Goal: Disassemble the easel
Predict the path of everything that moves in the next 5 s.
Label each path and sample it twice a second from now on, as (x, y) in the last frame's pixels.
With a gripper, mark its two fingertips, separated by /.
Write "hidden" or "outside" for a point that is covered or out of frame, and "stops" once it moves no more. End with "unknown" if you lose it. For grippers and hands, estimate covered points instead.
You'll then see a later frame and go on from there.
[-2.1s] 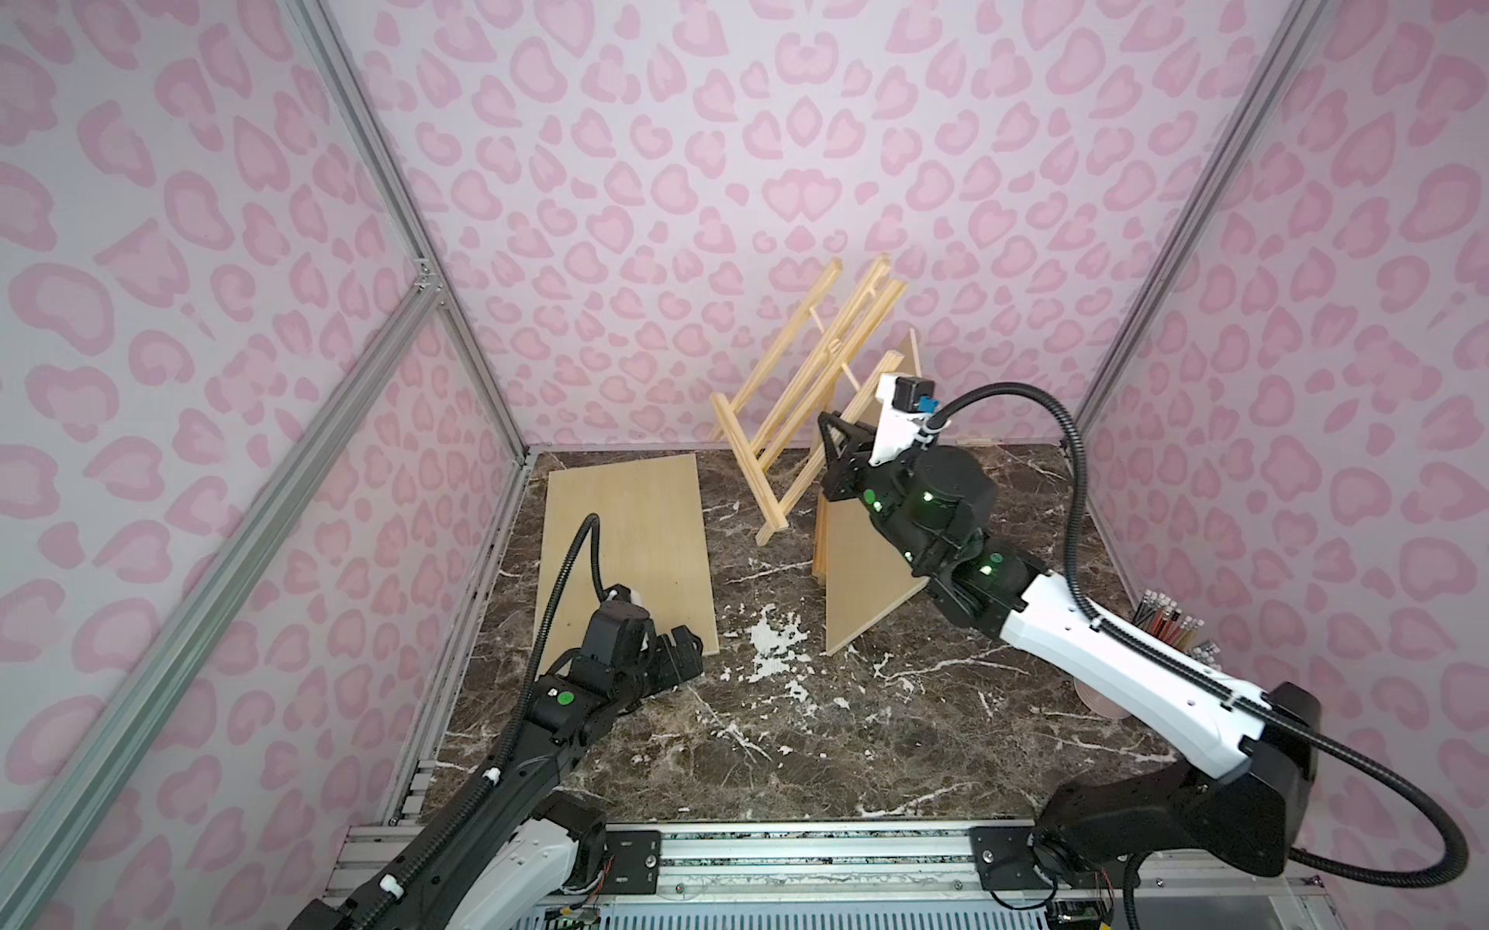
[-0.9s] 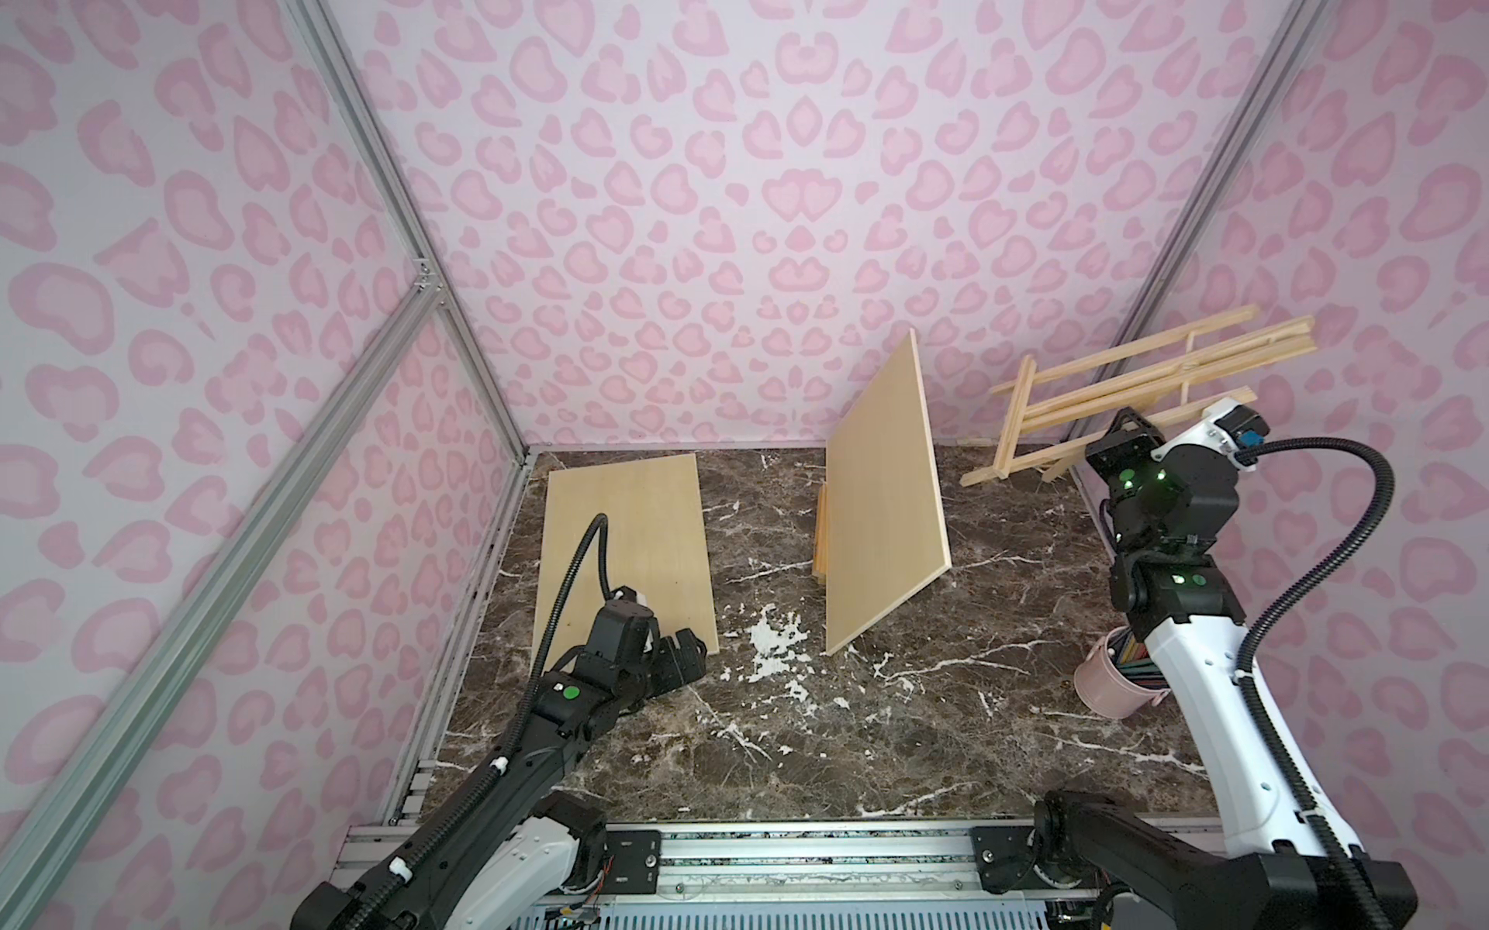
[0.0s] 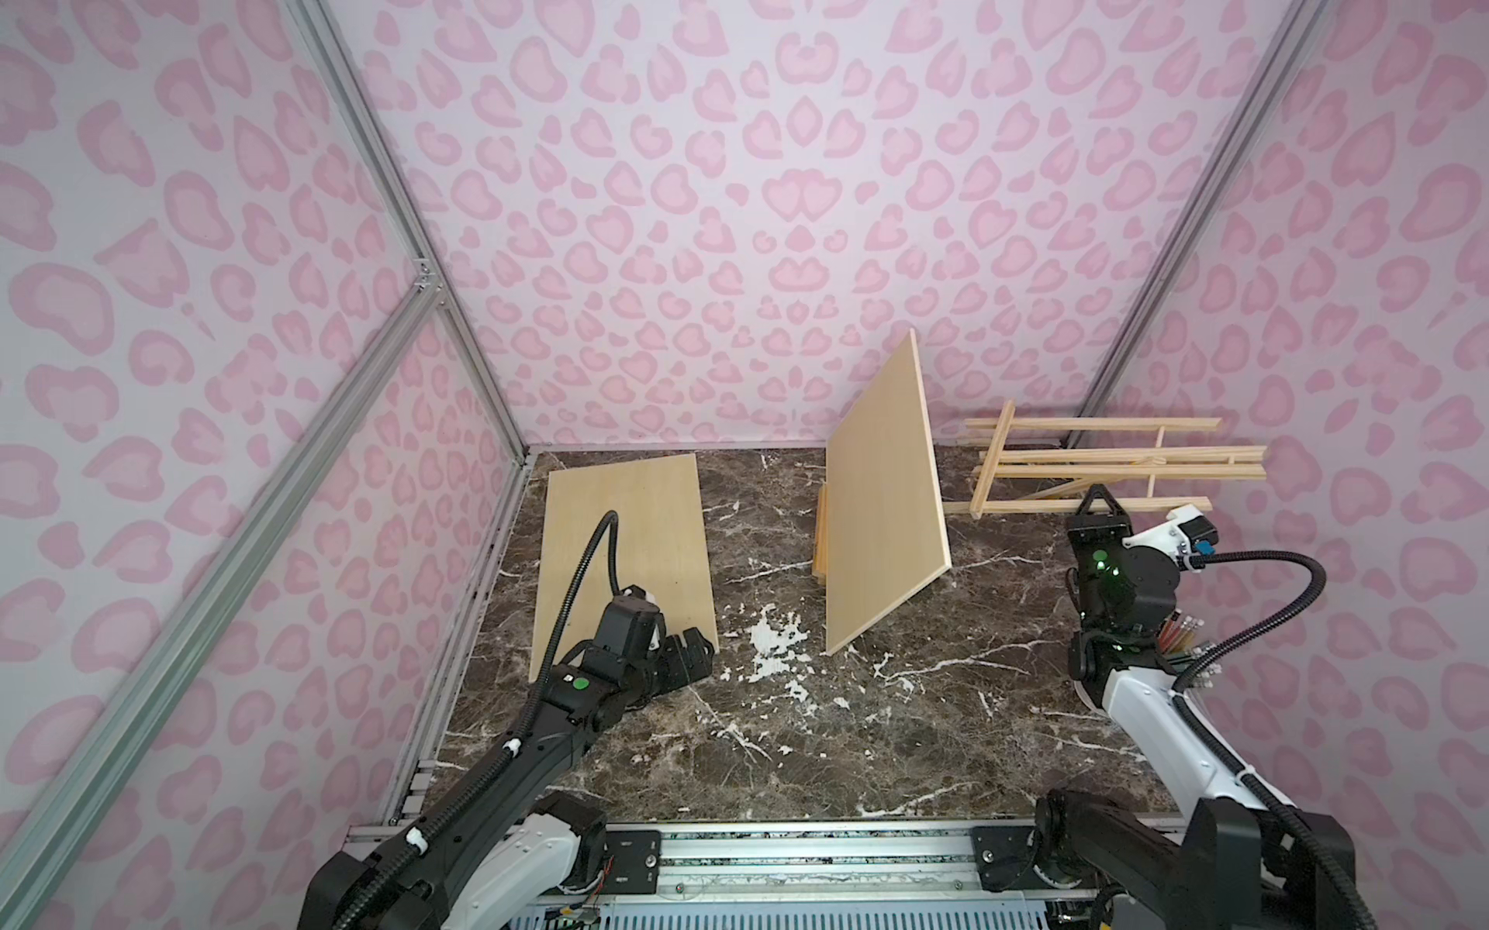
pale wooden easel: (1091, 465) (1061, 470) (1038, 477) (1033, 491) (1005, 501) (1001, 509) (1000, 509) (999, 509) (994, 509) (990, 509) (981, 507)
robot's right gripper: (1097, 486)/(1098, 492) (1073, 489)/(1073, 494) (1053, 487)/(1052, 492) (1063, 502)/(1063, 508) (1043, 518)/(1049, 533) (1043, 506)/(1054, 530) (1016, 459)/(1041, 487) (993, 467)/(1023, 490) (962, 502)/(988, 518) (935, 508)/(955, 515) (908, 507)/(925, 508)

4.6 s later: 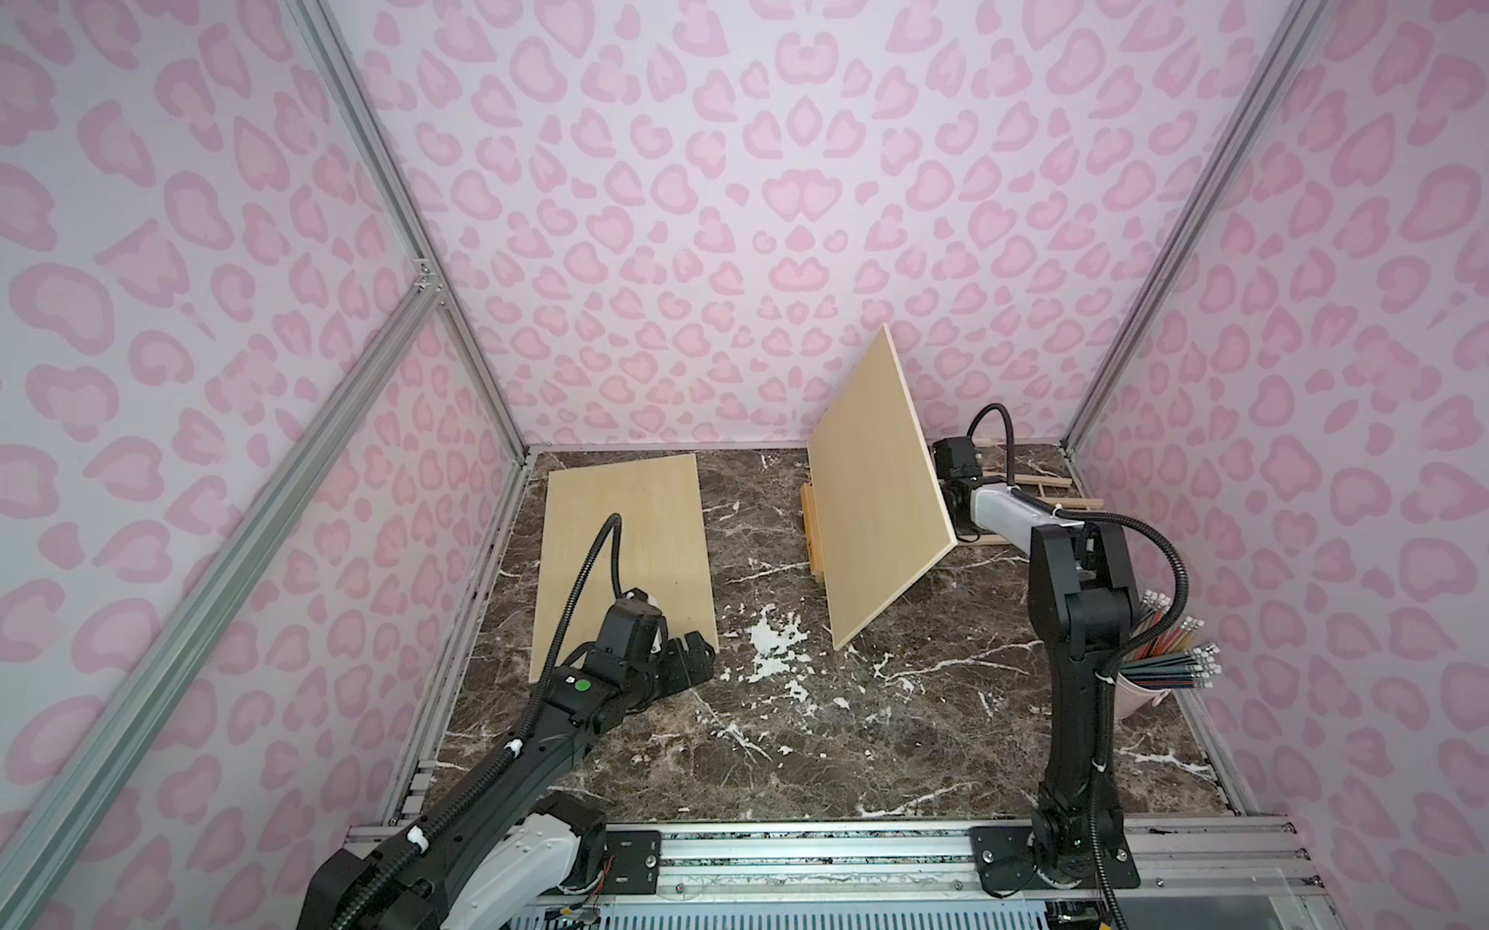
plywood board: (877, 488) (864, 490) (859, 491) (859, 491) (859, 491) (859, 491) (854, 491) (852, 493) (871, 467) (859, 422) (806, 481)
robot's left gripper: (662, 674)/(713, 654) (662, 673)/(713, 653) (661, 672)/(712, 652) (661, 671)/(712, 651) (661, 669)/(712, 650) (662, 666)/(712, 647) (666, 666)/(715, 647) (669, 667)/(718, 649) (670, 666)/(719, 648) (668, 655)/(715, 639) (632, 630)/(684, 614)
robot's right gripper: (929, 507)/(948, 512) (907, 507)/(925, 508) (915, 459)/(959, 471) (946, 469)/(987, 485) (926, 448)/(963, 457) (877, 480)/(914, 477) (882, 495)/(897, 494) (889, 492)/(894, 492) (914, 476)/(919, 478) (919, 459)/(922, 461) (884, 535)/(886, 536)

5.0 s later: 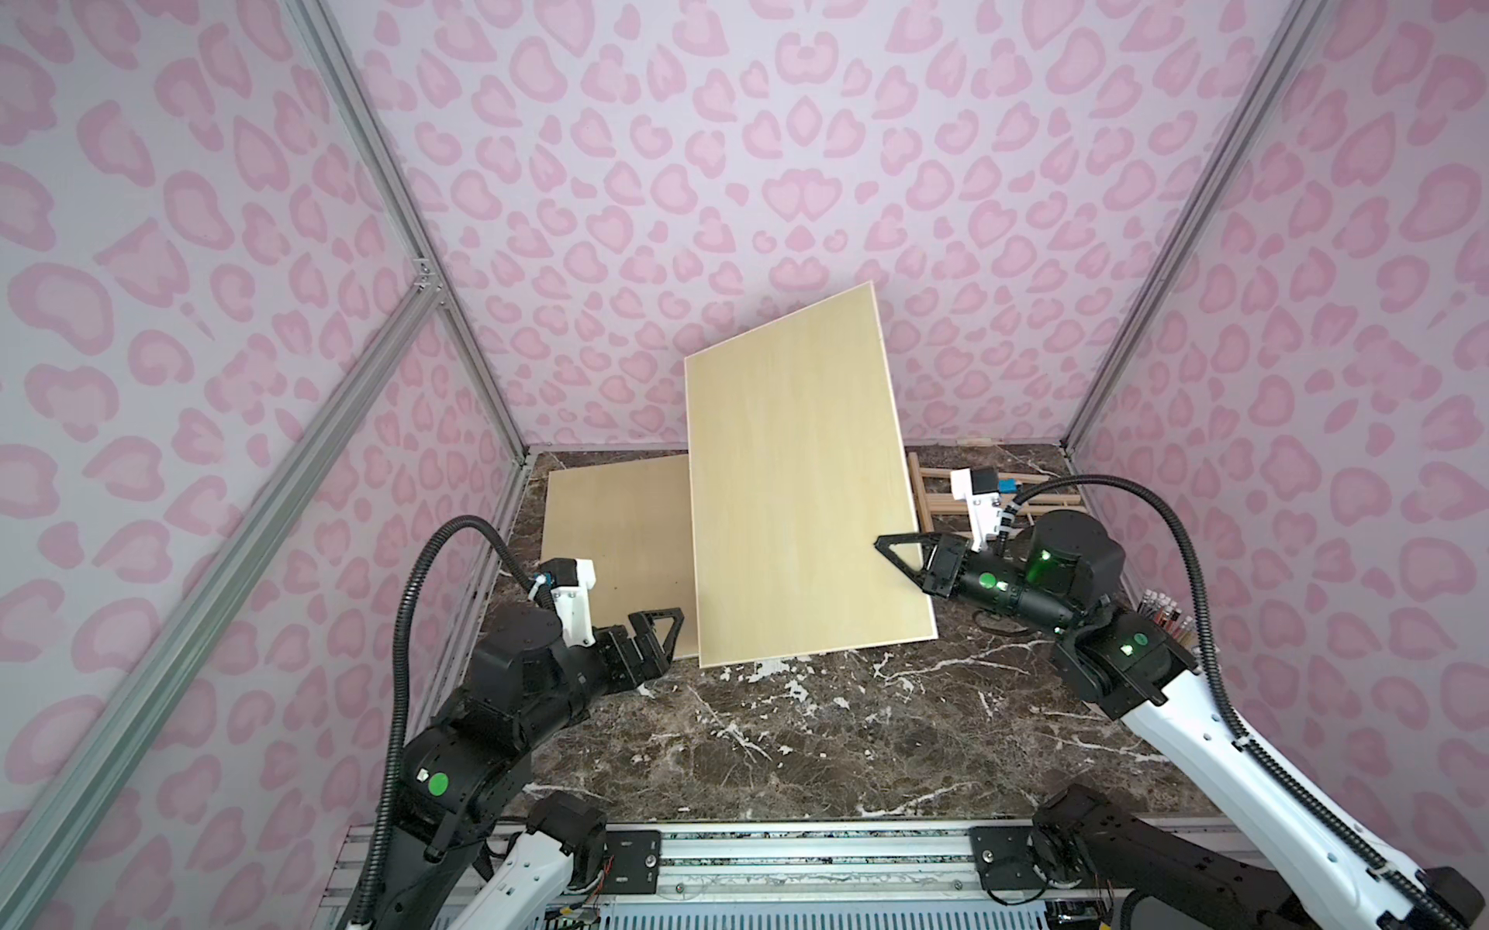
plywood board: (803, 486) (679, 530) (630, 536) (631, 541) (619, 548) (623, 558) (632, 569) (631, 567) (633, 567) (633, 567) (608, 563)
robot's left gripper: (627, 628)/(681, 613) (533, 632)/(613, 625) (479, 687)/(561, 665) (501, 674)/(580, 656) stops
robot's right gripper: (877, 540)/(879, 541) (742, 570)/(746, 571) (670, 552)/(673, 554) (675, 561)/(677, 563) (669, 572)/(672, 574) (676, 589)/(679, 592) (690, 598)/(703, 609) (680, 578)/(712, 592) (677, 576)/(723, 588) (680, 585)/(730, 586) (643, 585)/(690, 589)

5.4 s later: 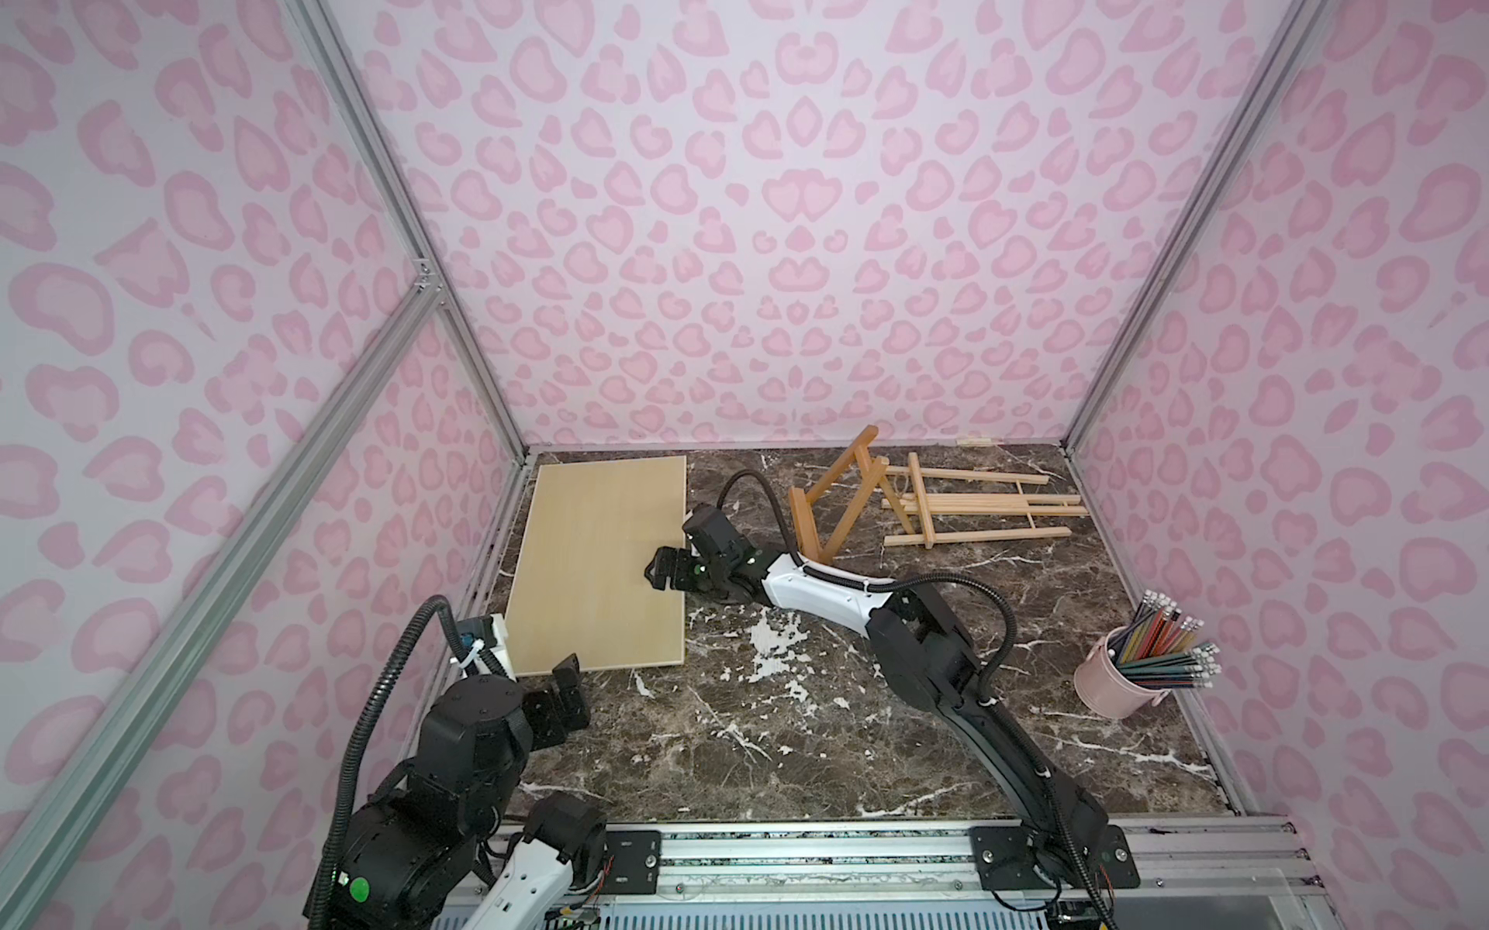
small orange-brown wooden easel: (838, 502) (838, 502) (838, 502) (838, 502) (838, 502) (838, 502) (838, 502) (818, 512) (779, 574) (784, 572) (794, 568)
robot's left gripper: (497, 677)/(576, 658) (497, 677)/(577, 658) (497, 677)/(577, 658) (497, 679)/(576, 661) (502, 678)/(581, 662) (552, 647)/(627, 642) (656, 517)/(719, 511) (736, 381)/(781, 374) (766, 437)/(789, 428) (818, 500)/(823, 496) (832, 518)/(833, 517)
robot's right gripper: (648, 574)/(693, 581) (633, 572)/(678, 575) (645, 545)/(695, 542) (834, 513)/(883, 512) (878, 531)/(911, 539) (837, 506)/(866, 516) (846, 502)/(857, 505) (838, 500)/(845, 500) (801, 574)/(805, 569) (810, 563)/(814, 558) (827, 556)/(829, 552)

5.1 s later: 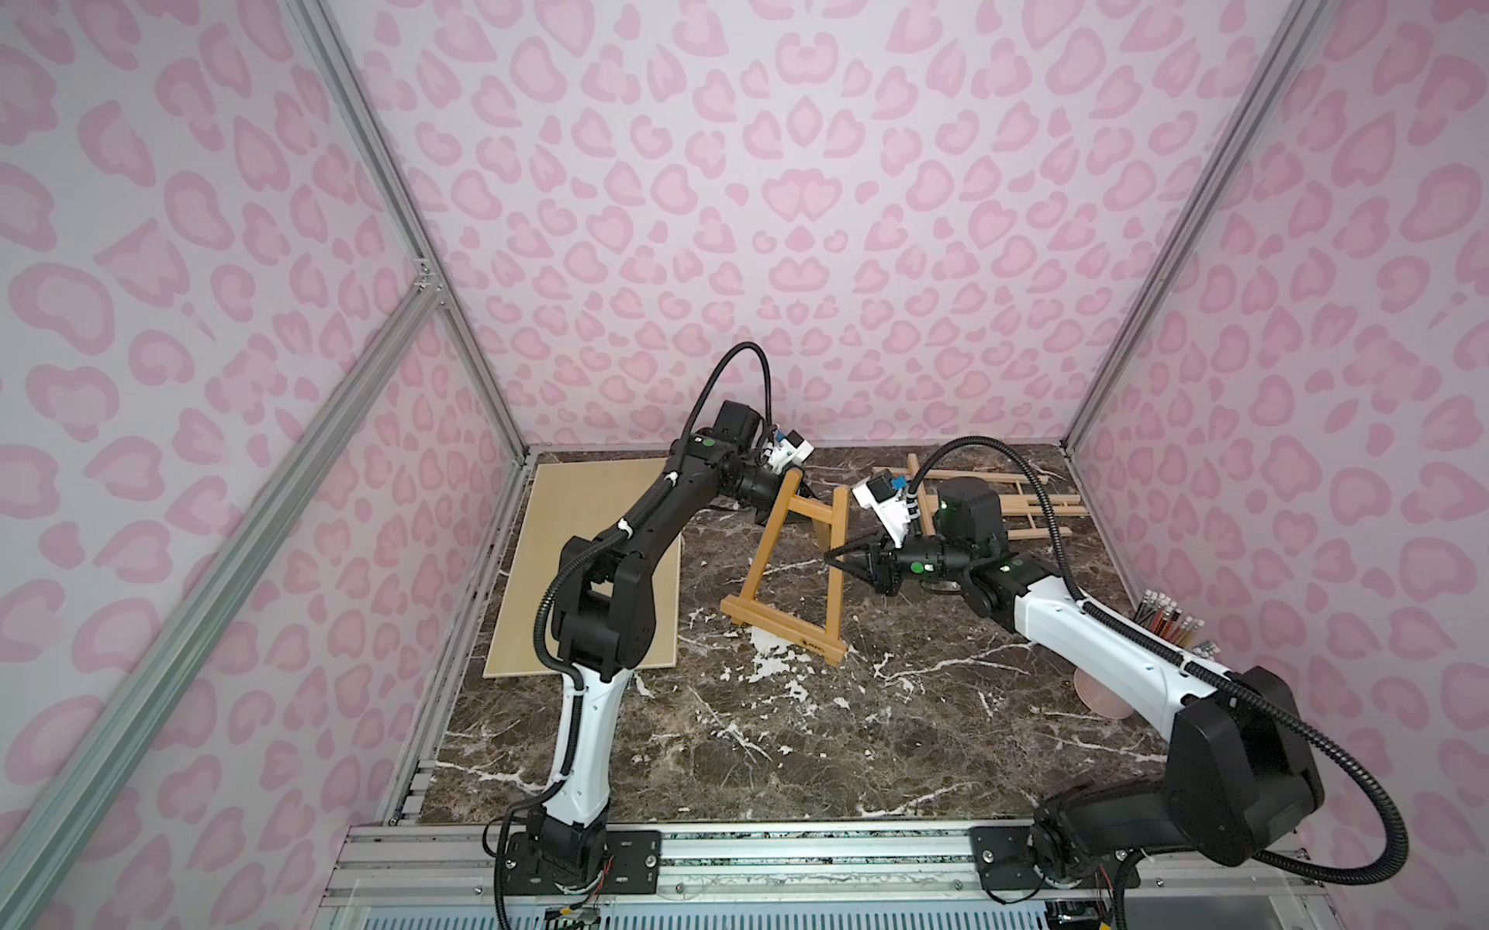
small orange-brown wooden easel: (796, 567) (803, 560) (814, 554) (814, 557) (811, 564) (806, 538) (798, 525) stops
robot's left gripper: (831, 516)/(832, 515) (848, 519)/(849, 518) (845, 537)/(846, 536) (817, 550)/(818, 549) (754, 537)/(755, 537) (720, 511)/(722, 511) (716, 490)/(717, 490) (695, 481)/(698, 480) (688, 477)/(695, 475) (677, 477)/(697, 470) (585, 489)/(651, 471)
robot's right gripper: (826, 555)/(828, 551) (823, 561)/(825, 556) (855, 530)/(857, 526) (849, 537)/(851, 535) (844, 539)/(846, 538) (836, 511)/(838, 513) (825, 504)/(827, 507) (830, 510)/(832, 513) (829, 494)/(839, 501) (826, 455)/(849, 465) (916, 461)/(972, 474)

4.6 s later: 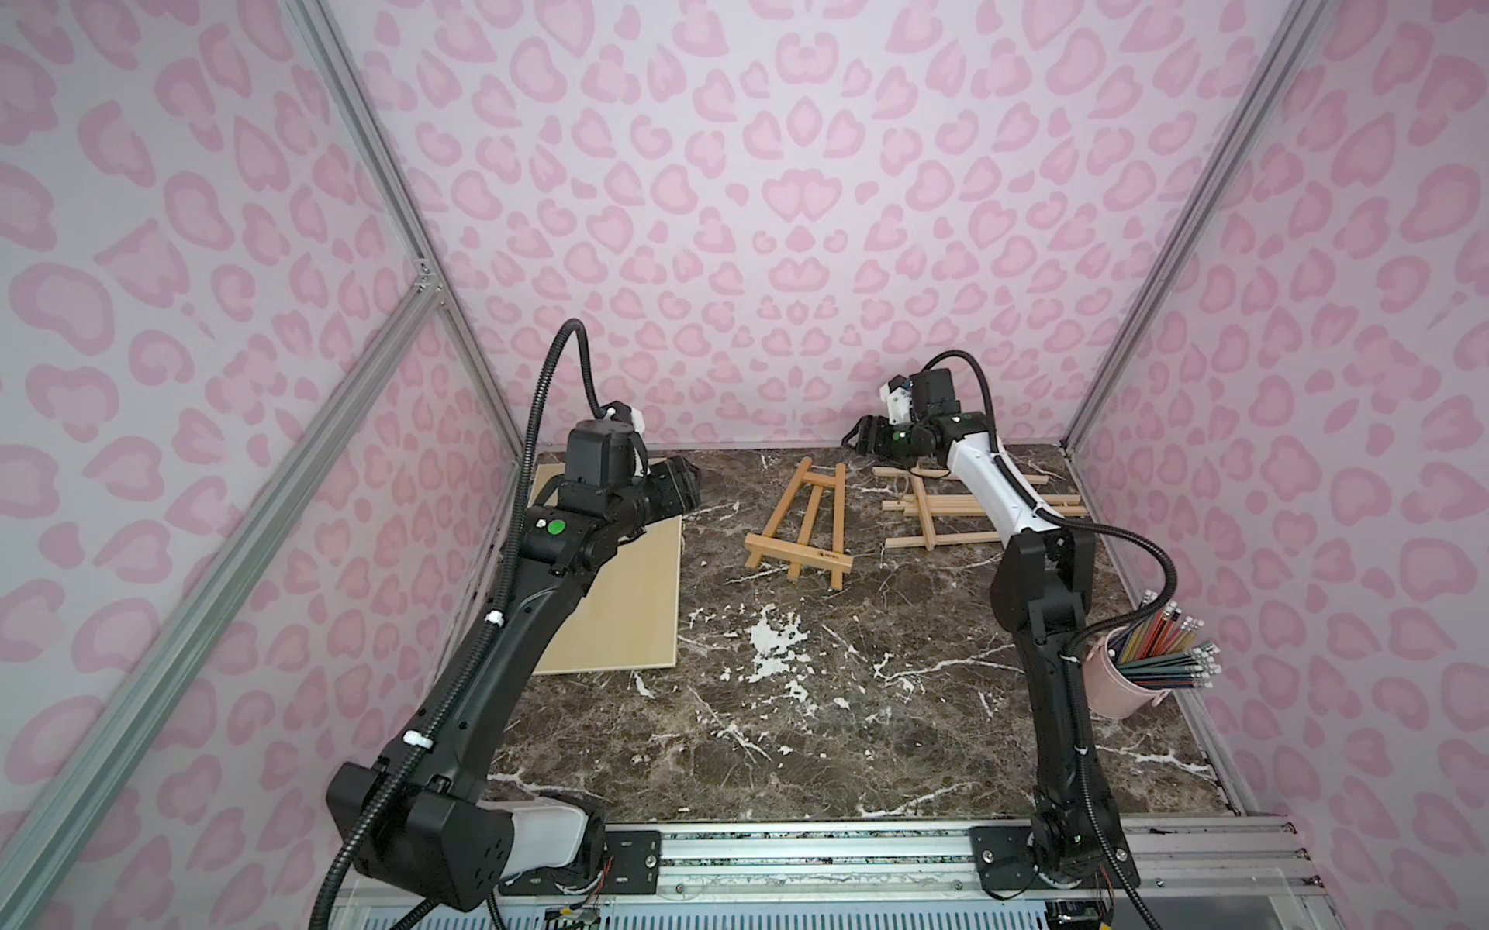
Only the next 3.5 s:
robot's left gripper: (658, 485)/(698, 472) (566, 488)/(635, 469) (522, 501)/(593, 486) (525, 554)/(584, 537) (541, 563)/(598, 549) (585, 579)/(642, 576) stops
robot's right gripper: (842, 442)/(871, 452) (966, 478)/(1025, 500) (1049, 532)/(1114, 561) (998, 555)/(1064, 558) (986, 568)/(1049, 568) (974, 591)/(1035, 589) (988, 551)/(1051, 555) (984, 559)/(1045, 565)

